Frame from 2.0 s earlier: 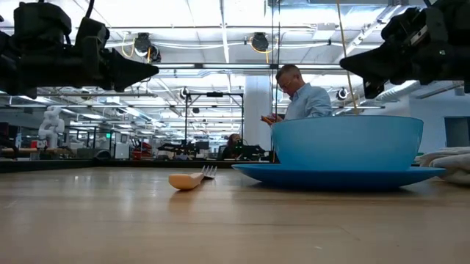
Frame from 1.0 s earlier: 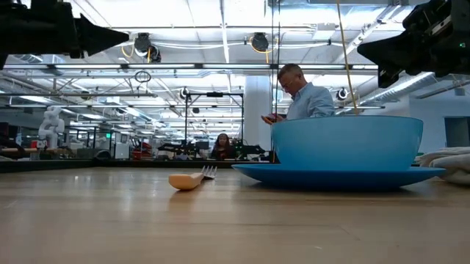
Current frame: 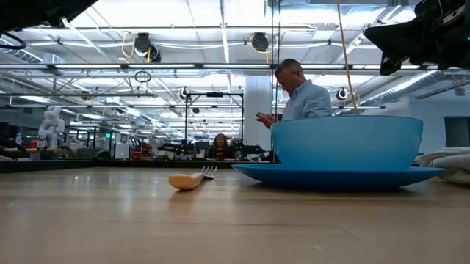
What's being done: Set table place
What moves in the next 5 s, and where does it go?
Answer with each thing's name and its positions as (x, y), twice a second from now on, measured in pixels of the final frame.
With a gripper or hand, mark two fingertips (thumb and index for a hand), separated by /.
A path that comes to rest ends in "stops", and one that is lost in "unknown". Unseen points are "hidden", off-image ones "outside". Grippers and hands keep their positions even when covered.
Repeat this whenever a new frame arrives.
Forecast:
hand on the left: (264, 114)/(257, 114) (260, 114)/(253, 114) (256, 114)/(249, 112) (250, 114)/(242, 113) (240, 115)/(232, 113) (227, 115)/(220, 114) (215, 116)/(207, 117) (199, 117)/(192, 119) (181, 110)/(174, 110) (184, 109)/(185, 102) (193, 109)/(195, 103)
hand on the right: (263, 117)/(256, 119) (261, 117)/(252, 119) (260, 117)/(252, 121) (255, 117)/(246, 122) (244, 117)/(235, 122) (227, 118)/(218, 122) (214, 119)/(208, 122) (198, 117)/(190, 122) (185, 109)/(173, 117) (198, 111)/(184, 114) (203, 111)/(191, 114)
robot's left gripper: outside outside outside outside (105, 4)/(103, 3) (107, 17)/(106, 16) (108, 25)/(106, 25) (110, 39)/(108, 39) (110, 54)/(108, 53) (110, 55)/(108, 54) (110, 59)/(108, 58)
robot's right gripper: (366, 33)/(366, 33) (368, 33)/(368, 33) (370, 32)/(370, 32) (372, 29)/(372, 29) (372, 29)/(372, 29) (372, 29)/(372, 29) (377, 22)/(377, 22) (376, 32)/(376, 32) (375, 45)/(375, 45) stops

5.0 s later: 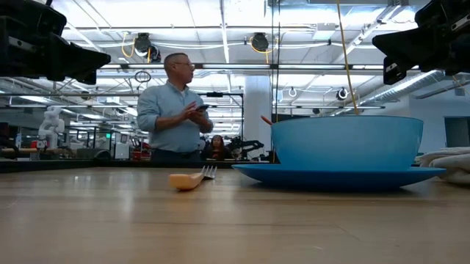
hand on the left: (193, 109)/(195, 103) (208, 108)/(209, 102) (210, 109)/(211, 104) (204, 109)/(206, 104) (189, 109)/(190, 103) (170, 109)/(172, 103) (148, 109)/(148, 103) (117, 104)/(112, 101) (84, 99)/(76, 97) outside outside
hand on the right: (203, 111)/(191, 114) (215, 111)/(205, 113) (217, 111)/(206, 114) (212, 111)/(201, 113) (202, 110)/(189, 112) (186, 108)/(171, 111) (166, 105)/(150, 111) (131, 98)/(112, 107) (91, 93)/(73, 101) outside outside

